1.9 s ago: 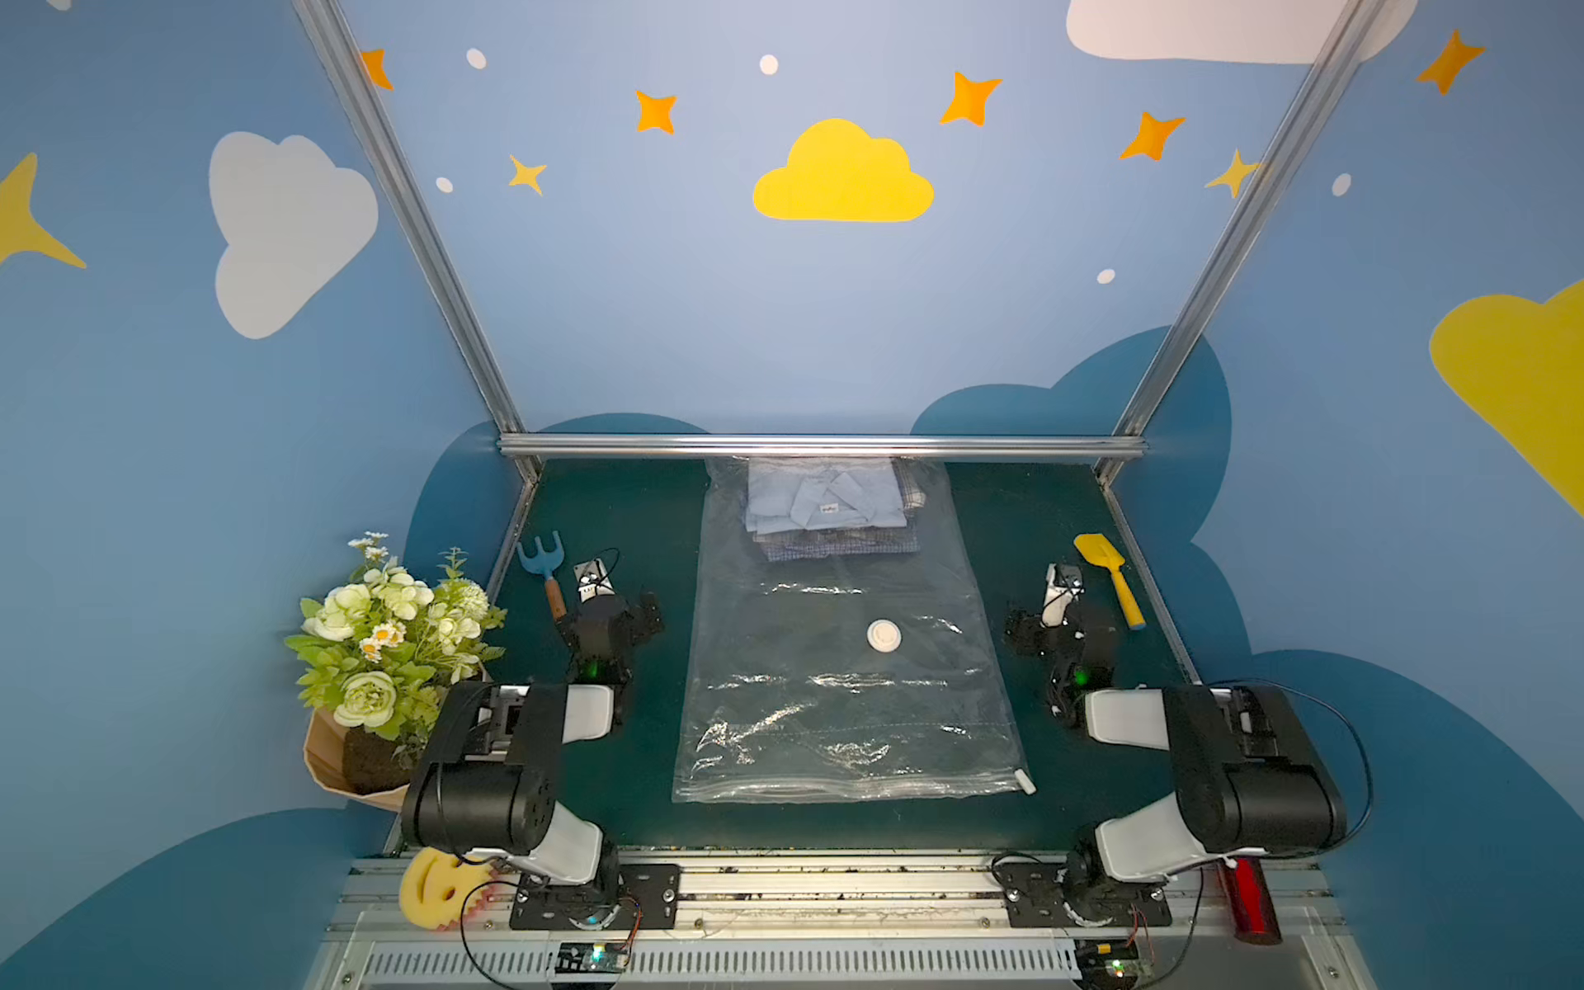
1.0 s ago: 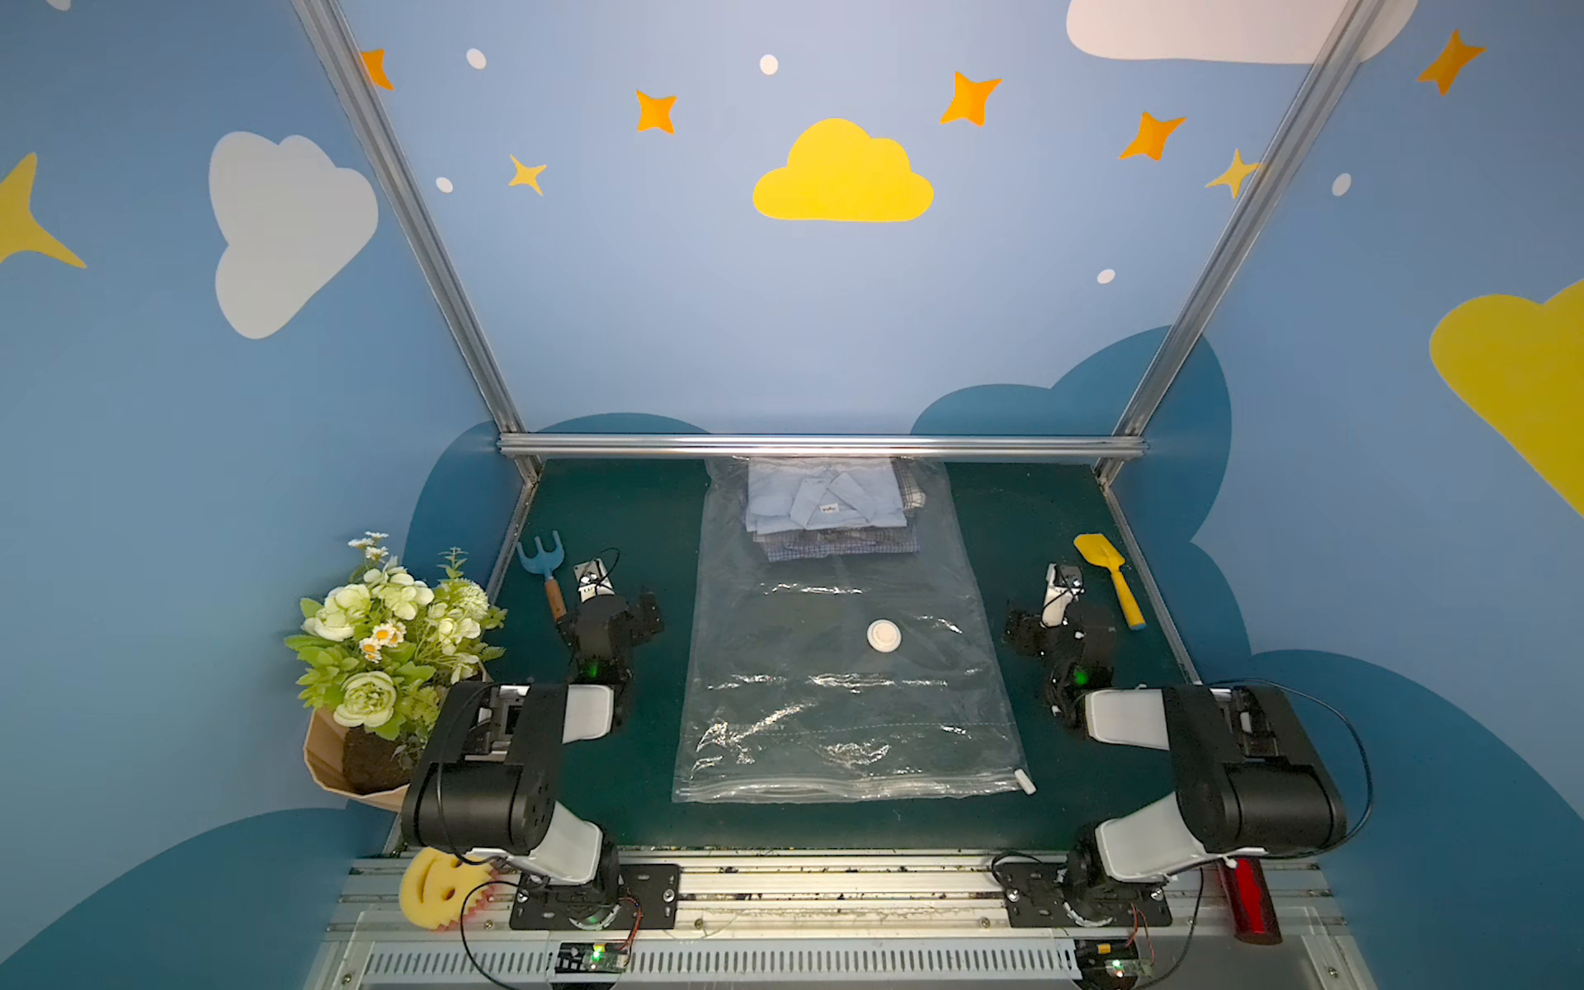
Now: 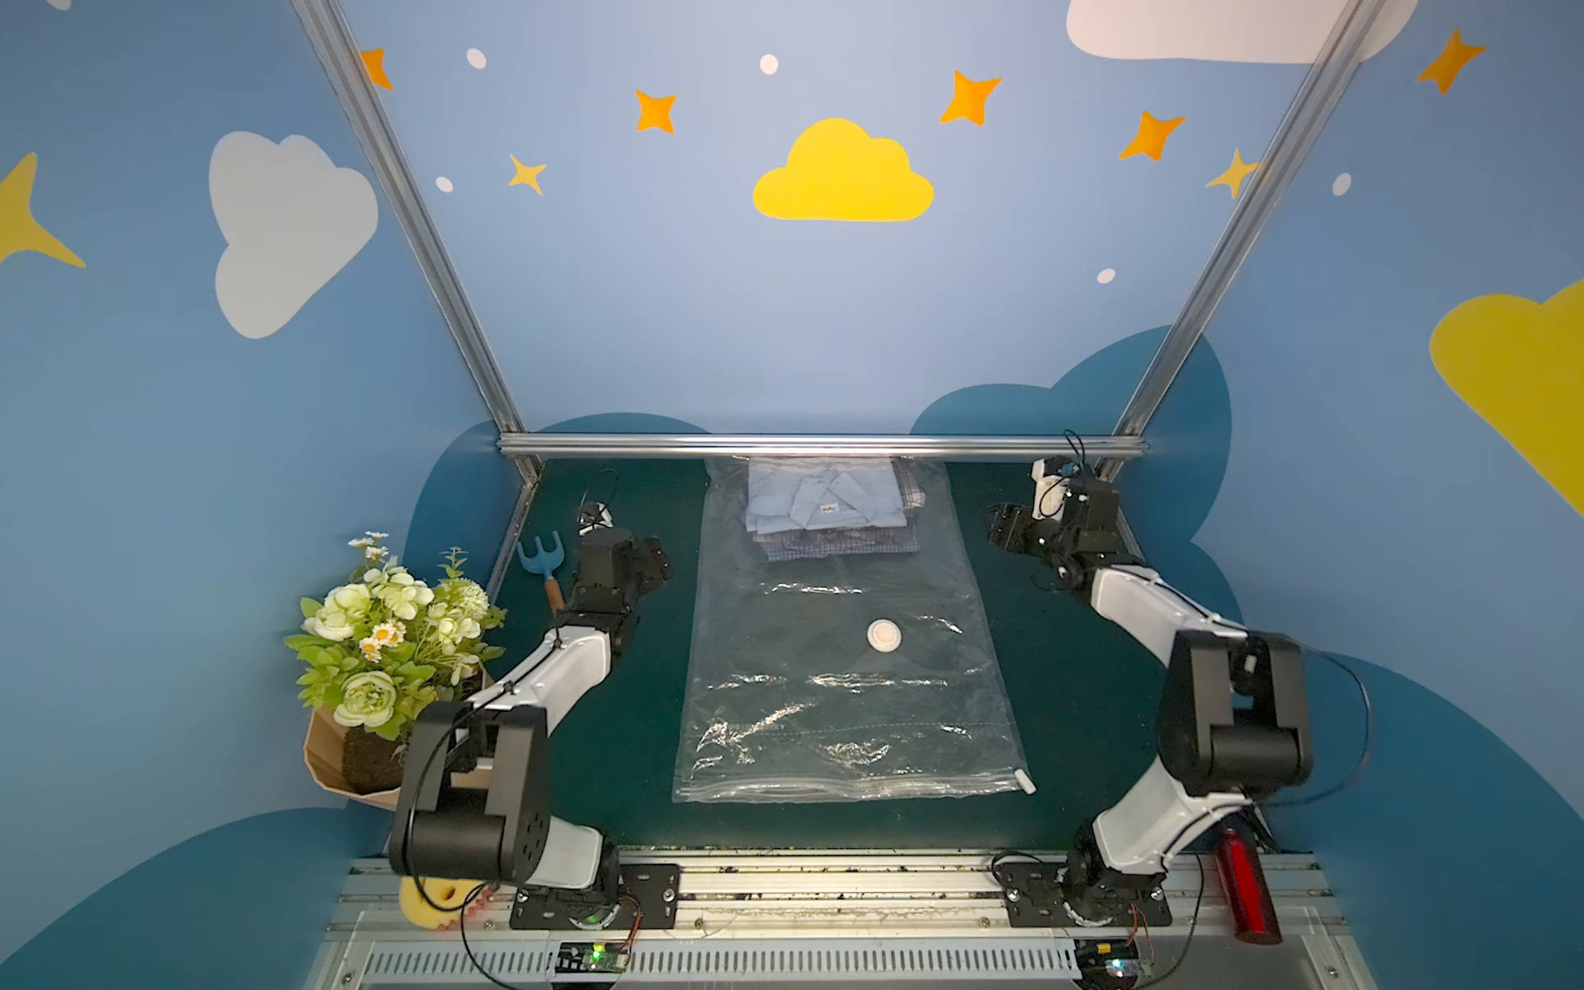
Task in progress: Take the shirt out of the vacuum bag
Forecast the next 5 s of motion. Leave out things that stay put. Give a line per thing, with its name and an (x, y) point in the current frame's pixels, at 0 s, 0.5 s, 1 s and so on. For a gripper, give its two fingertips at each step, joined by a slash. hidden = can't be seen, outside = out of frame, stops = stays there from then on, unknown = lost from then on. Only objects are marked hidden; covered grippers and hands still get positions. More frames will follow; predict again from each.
clear plastic vacuum bag: (841, 629) (841, 629) (841, 629) (843, 635) (836, 644) (834, 648) (834, 648) (834, 648) (834, 648) (822, 641) (785, 623)
folded light blue shirt: (827, 502) (827, 502) (827, 502) (823, 504) (786, 515) (777, 520) (777, 520) (777, 520) (777, 520) (758, 521) (709, 524)
robot's left gripper: (611, 559)/(660, 544) (677, 549)/(712, 534) (695, 543)/(716, 531) (707, 557)/(707, 557) (683, 599)/(683, 599) (644, 566)/(674, 540) (632, 552)/(659, 523) (658, 534)/(679, 512) (666, 521)/(678, 509) (664, 522)/(664, 521) (595, 548)/(595, 548)
robot's right gripper: (987, 512)/(1022, 519) (961, 501)/(977, 514) (939, 501)/(947, 509) (920, 501)/(921, 502) (869, 497)/(873, 499) (901, 469)/(919, 476) (936, 575)/(962, 586) (973, 694)/(1005, 720) (998, 746)/(1030, 782) (993, 733)/(1004, 746) (947, 634)/(951, 638)

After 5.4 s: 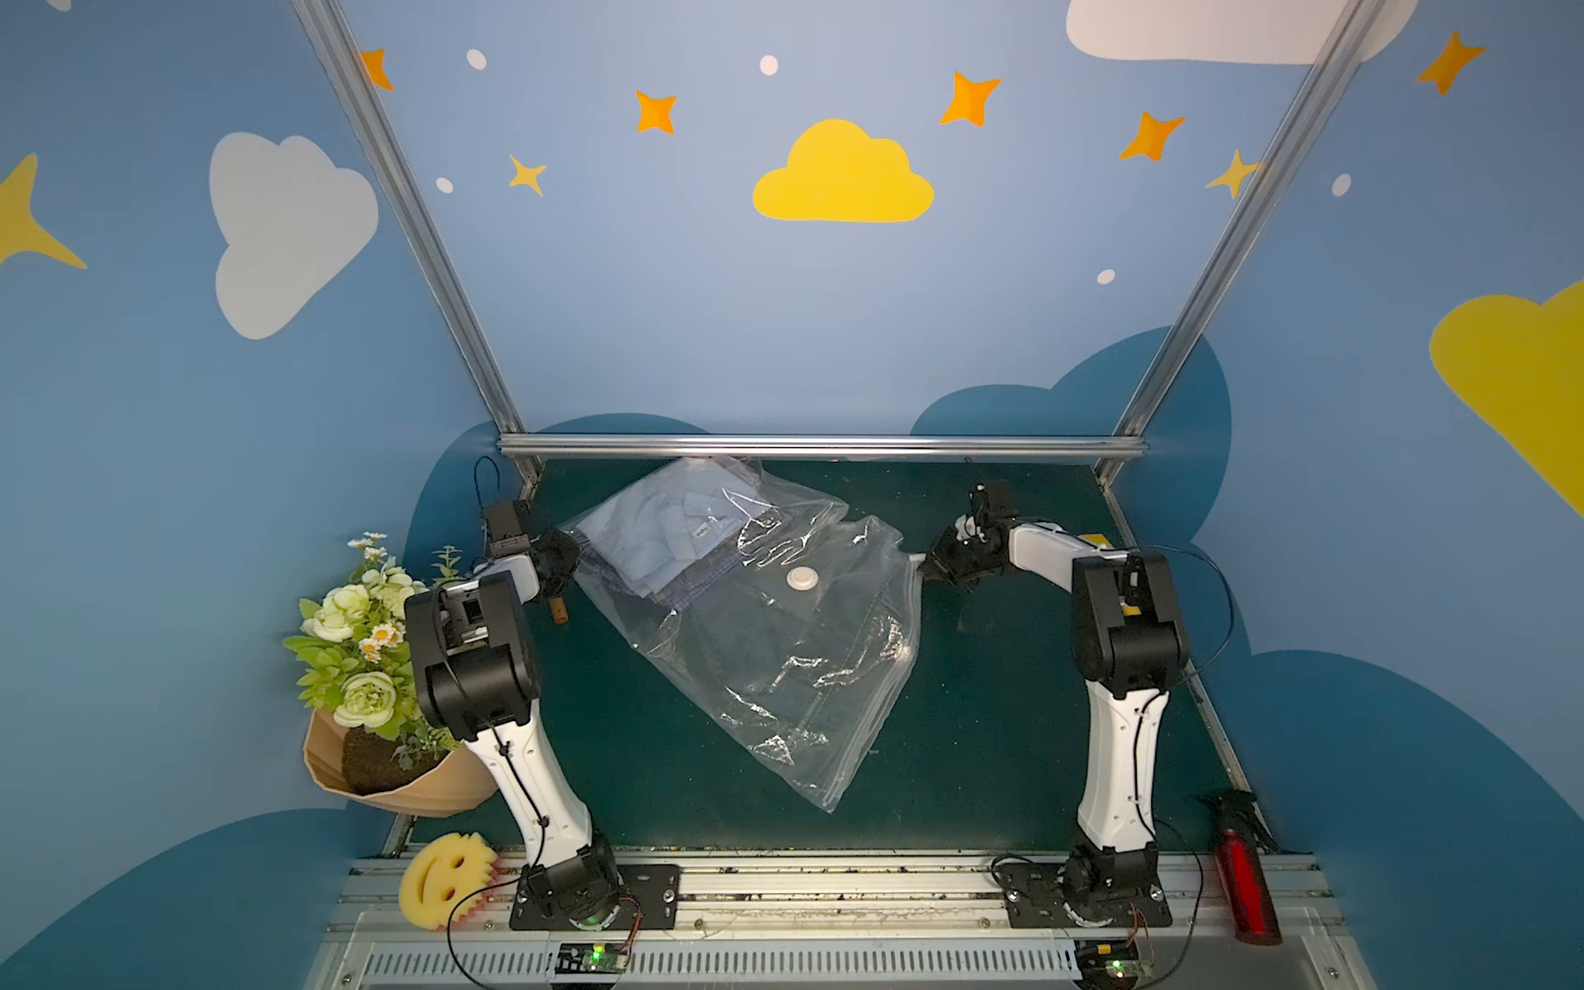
clear plastic vacuum bag: (755, 609) (747, 610) (738, 611) (730, 611) (730, 611) (730, 611) (730, 611) (729, 608) (728, 602) (728, 595) (729, 587)
folded light blue shirt: (671, 527) (658, 532) (646, 537) (634, 542) stops
robot's left gripper: (572, 555)/(572, 555) (548, 547)/(548, 547) (545, 563)/(575, 535) (613, 502)/(658, 482) (842, 594)/(883, 621) (857, 677)/(890, 719) (858, 671)/(876, 692) (860, 669)/(860, 669) (859, 636)/(859, 636) (866, 612)/(866, 612) (872, 594)/(872, 594)
robot's right gripper: (921, 567)/(924, 570) (901, 540)/(903, 542) (915, 523)/(928, 534) (976, 524)/(994, 537) (991, 568)/(1013, 588) (998, 583)/(1021, 606) (984, 592)/(1004, 612) (939, 624)/(953, 637) (901, 629)/(910, 637) (881, 630)/(889, 638) (851, 620)/(861, 631)

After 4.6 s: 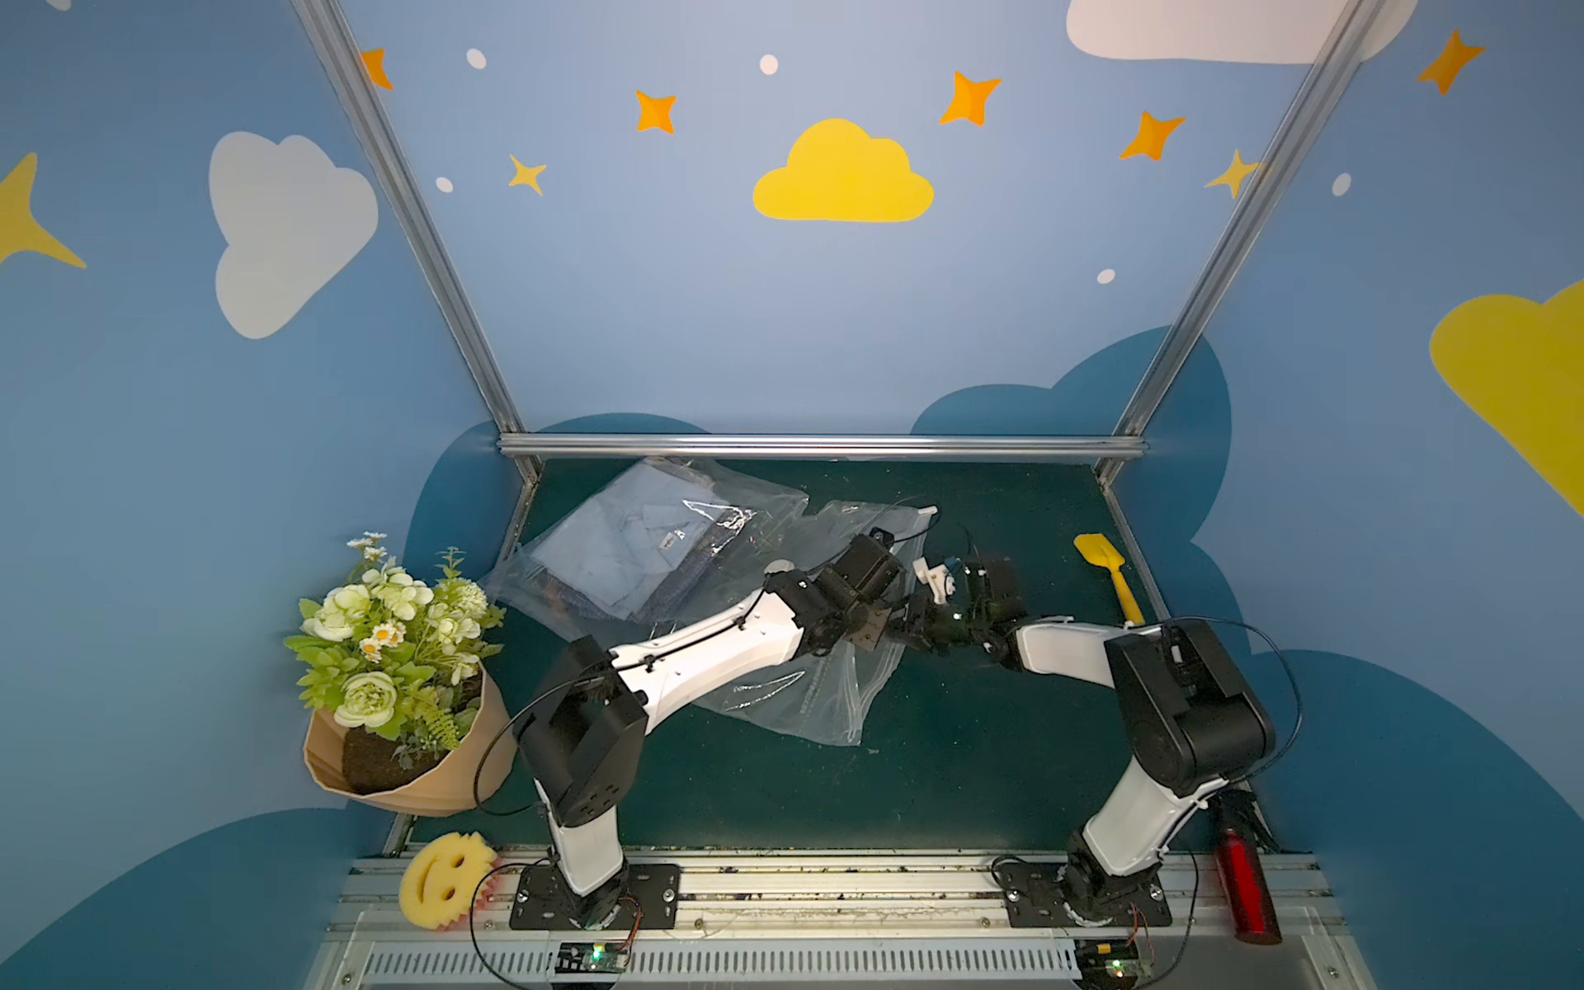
clear plastic vacuum bag: (728, 594) (730, 586) (737, 578) (746, 571) (755, 564) (753, 564) (748, 568) (747, 571) (753, 572) (769, 574) (777, 584)
folded light blue shirt: (631, 542) (633, 542) (635, 542) (637, 542) (639, 542) (639, 542) (639, 542) (639, 542) (652, 544) (693, 551) (720, 559)
robot's left gripper: (866, 608)/(866, 608) (873, 587)/(873, 587) (886, 567)/(886, 567) (918, 552)/(918, 552) (941, 551)/(941, 551) (944, 557)/(944, 557) (920, 551)/(968, 585) (735, 519)/(788, 520) (640, 603)/(671, 585) (626, 613)/(630, 610) (634, 619)/(634, 619)
robot's right gripper: (872, 619)/(881, 627) (844, 613)/(855, 624) (809, 585)/(823, 601) (767, 562)/(780, 578) (734, 550)/(746, 566) (708, 537)/(723, 553) (699, 541)/(710, 551) (705, 545)/(706, 546) (721, 548)/(722, 549) (762, 557)/(762, 557) (785, 565)/(786, 566)

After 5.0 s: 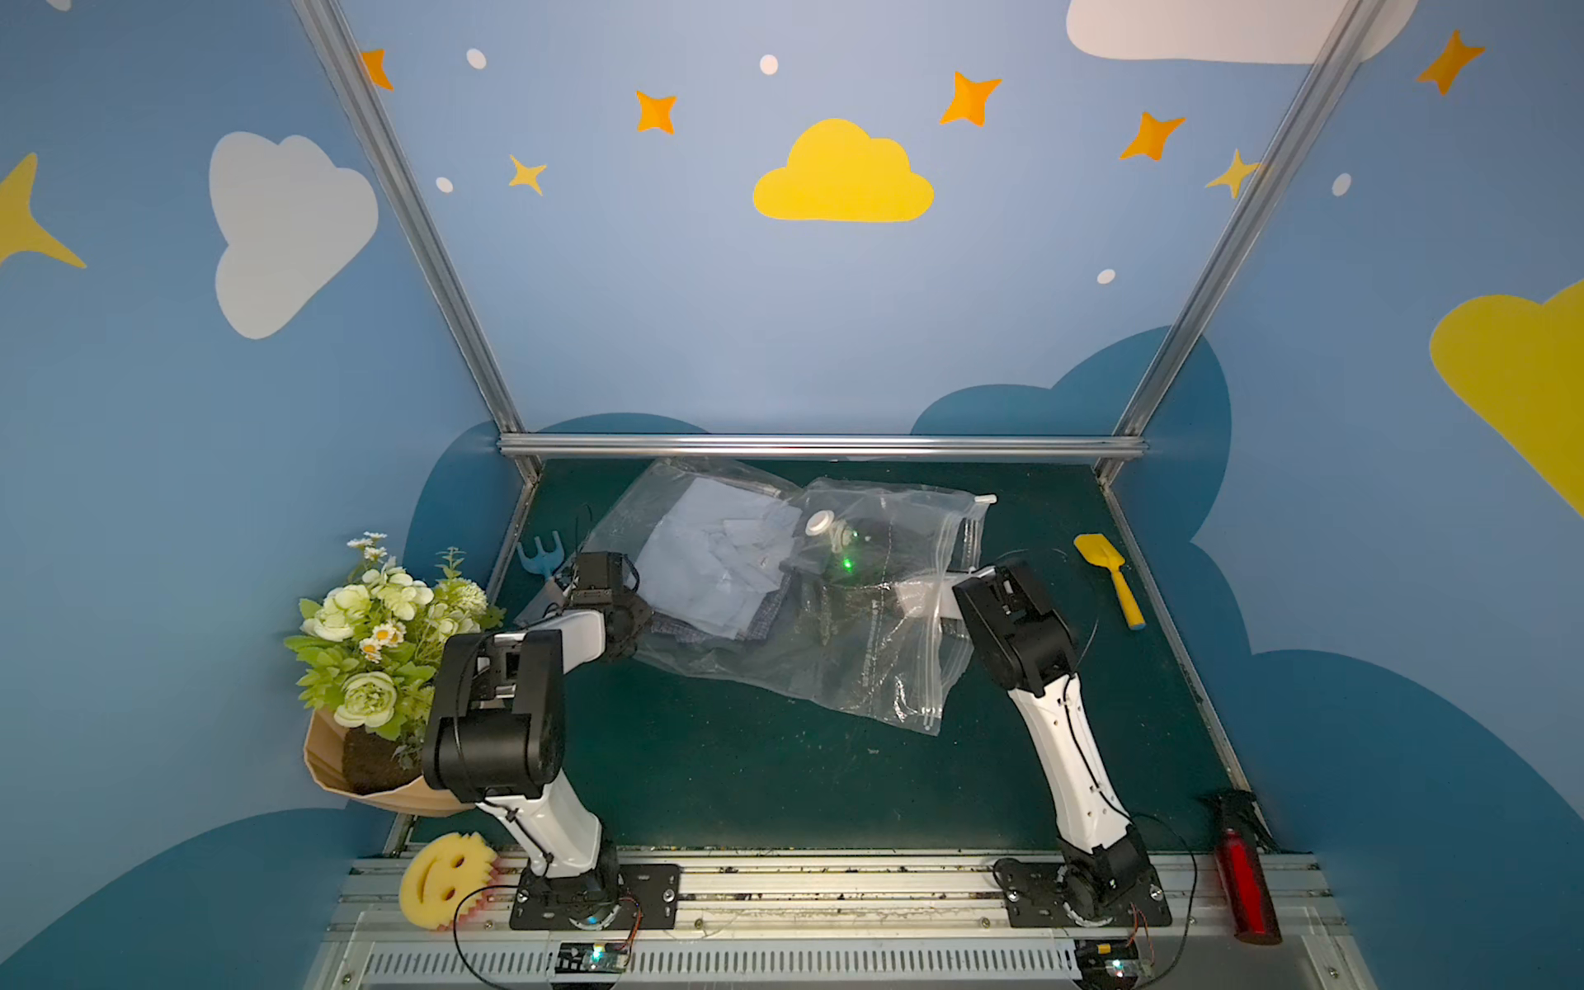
clear plastic vacuum bag: (777, 584) (797, 592) (801, 596) (804, 601) (807, 606) stops
folded light blue shirt: (720, 559) (743, 572) (759, 582) (775, 592) (817, 611) (856, 629) (885, 635) stops
robot's left gripper: (634, 619)/(634, 619) (634, 617)/(634, 617) (637, 609)/(637, 609) (637, 609)/(637, 609) (637, 609)/(637, 609) (637, 608)/(637, 608) (638, 608)/(638, 608) (633, 612)/(641, 605) (580, 578)/(619, 544) (598, 680)/(631, 638) (611, 658)/(632, 629)
robot's right gripper: (785, 565)/(786, 566) (817, 579)/(818, 580) (836, 593)/(837, 593) (850, 602)/(850, 603) (893, 625)/(894, 626) (933, 644)/(934, 645) (967, 652)/(968, 653) (984, 646)/(1001, 665) (1037, 565)/(1057, 592) (992, 585)/(1012, 610) (993, 599)/(1017, 623)

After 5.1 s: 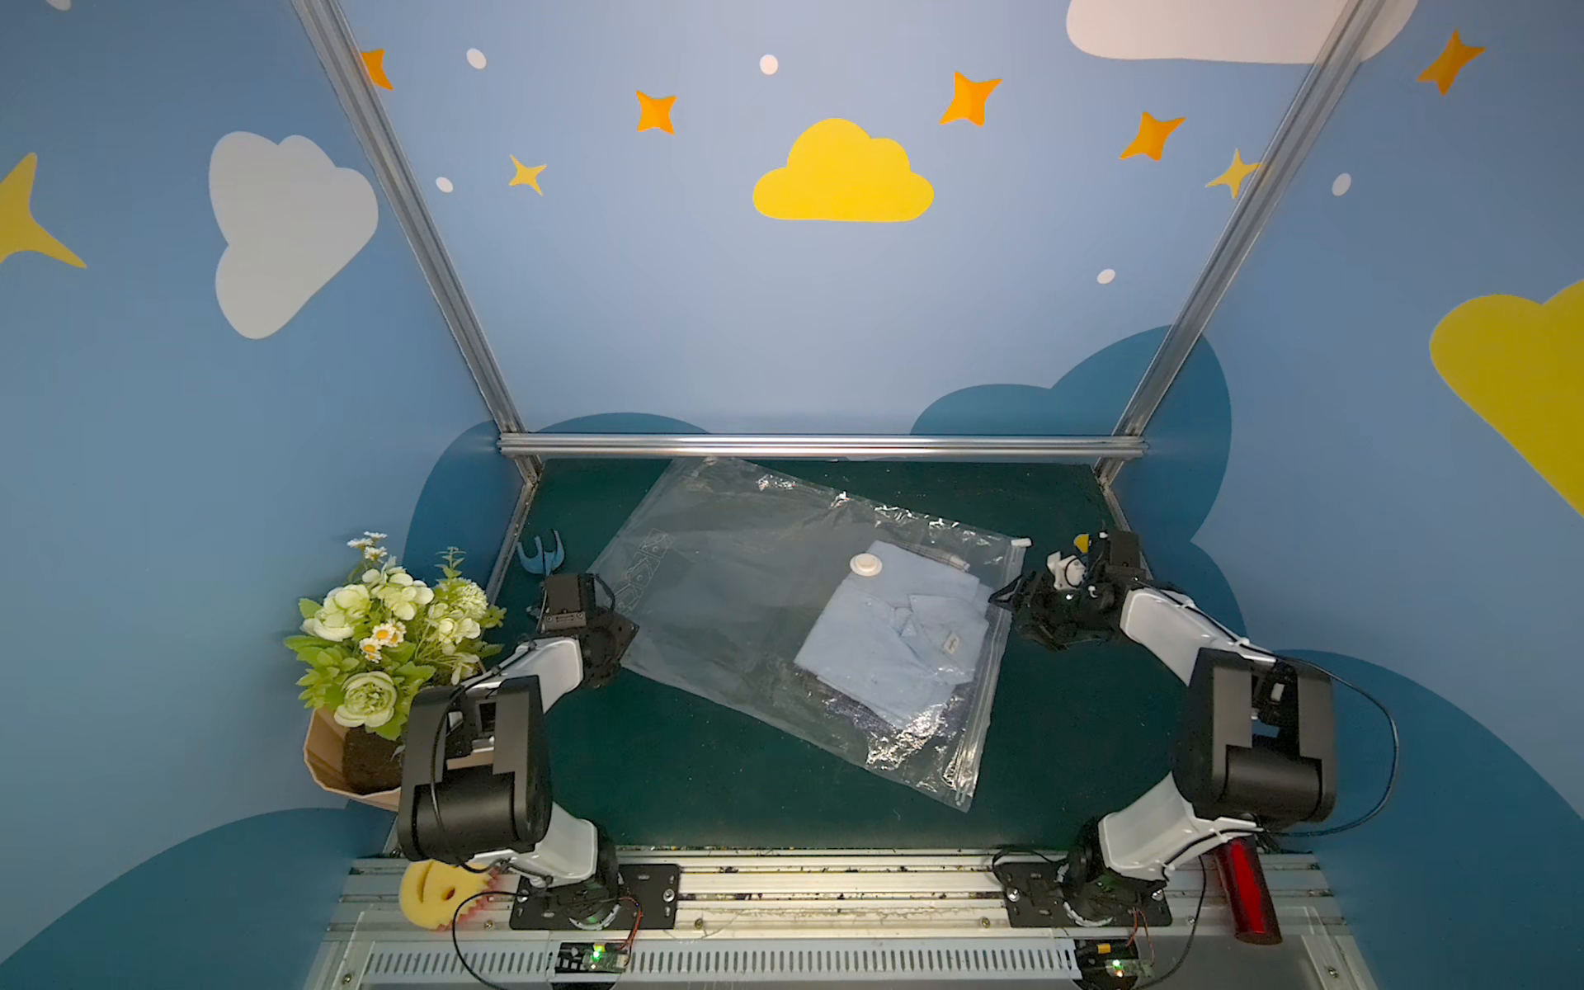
clear plastic vacuum bag: (812, 616) (814, 612) (793, 601) (752, 579) (711, 577) (689, 579) (686, 579) stops
folded light blue shirt: (896, 636) (888, 635) (852, 622) (799, 595) (774, 586) stops
robot's left gripper: (613, 653)/(632, 628) (630, 605)/(630, 605) (618, 530)/(618, 530) (584, 505)/(584, 505) (558, 541)/(593, 517) (638, 500)/(691, 493) (808, 560)/(862, 581) (832, 578)/(876, 614) (831, 590)/(857, 614) (835, 572)/(839, 575) (810, 564)/(811, 564)
robot's right gripper: (992, 601)/(1015, 624) (978, 619)/(983, 624) (930, 616)/(931, 618) (869, 576)/(869, 576) (847, 562)/(852, 567) (900, 528)/(915, 542) (958, 553)/(978, 572) (973, 566)/(993, 588) (966, 571)/(981, 589) (907, 580)/(917, 592) (865, 555)/(874, 564)

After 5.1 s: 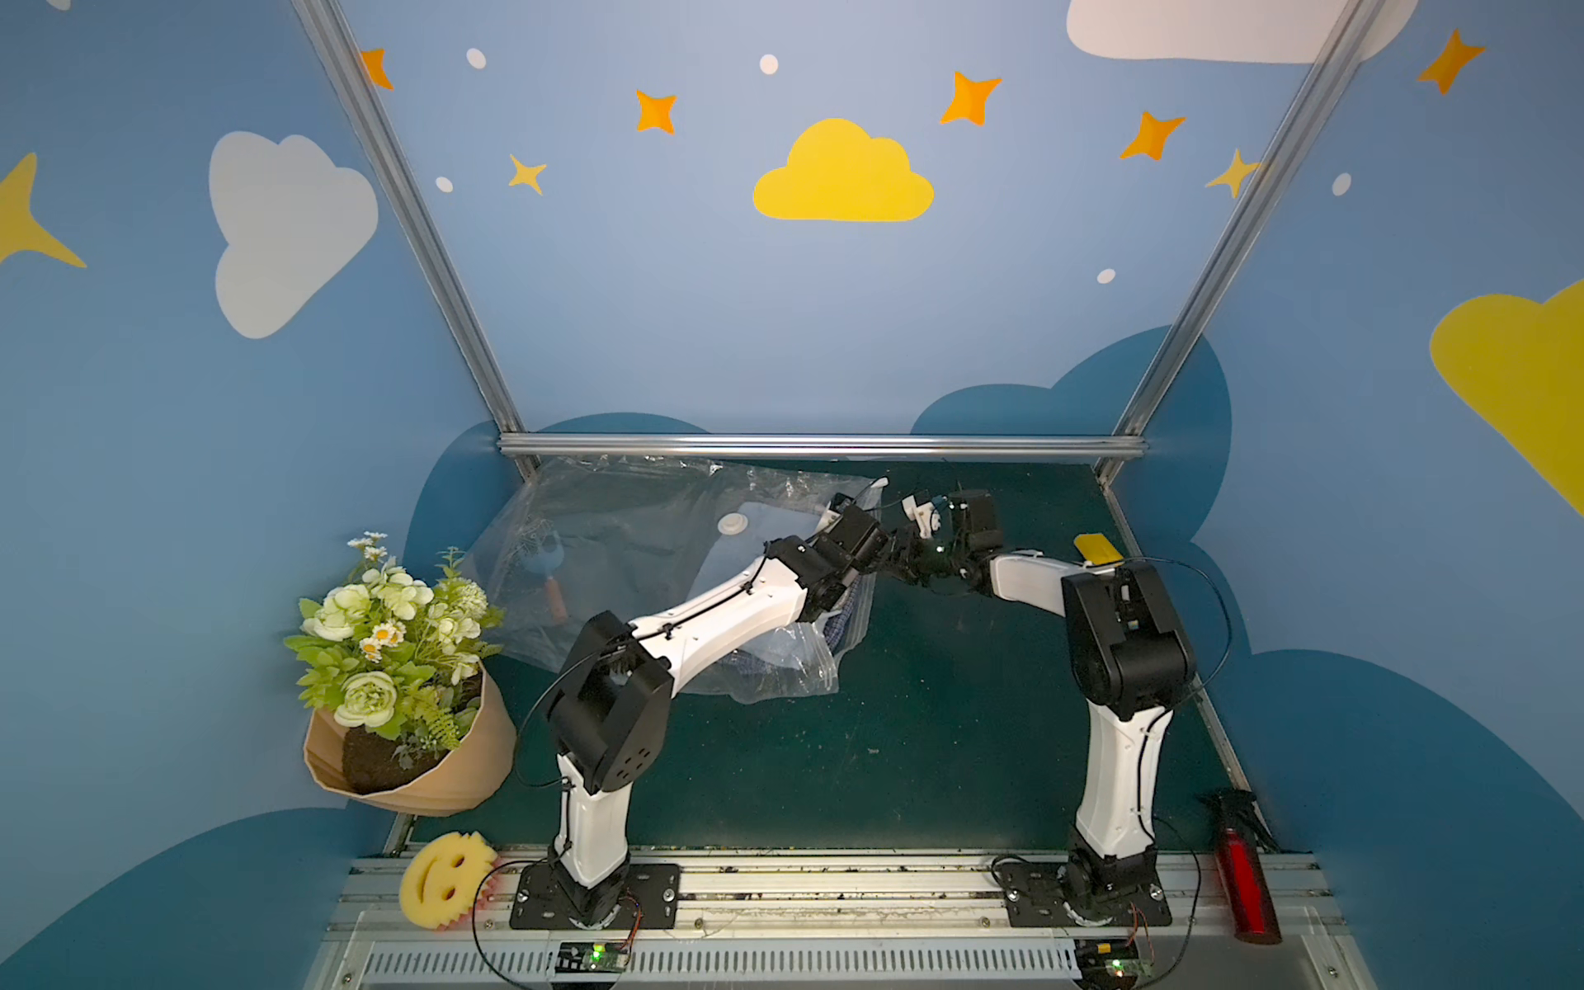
robot's right gripper: (863, 550)/(872, 559) (854, 540)/(861, 549) (847, 547)/(854, 555) (848, 545)/(854, 553) (848, 536)/(854, 543) (843, 542)/(851, 551) (835, 544)/(841, 551) (834, 549)/(834, 550) (851, 545)/(851, 545) (867, 542)/(867, 543) (858, 537)/(868, 546)

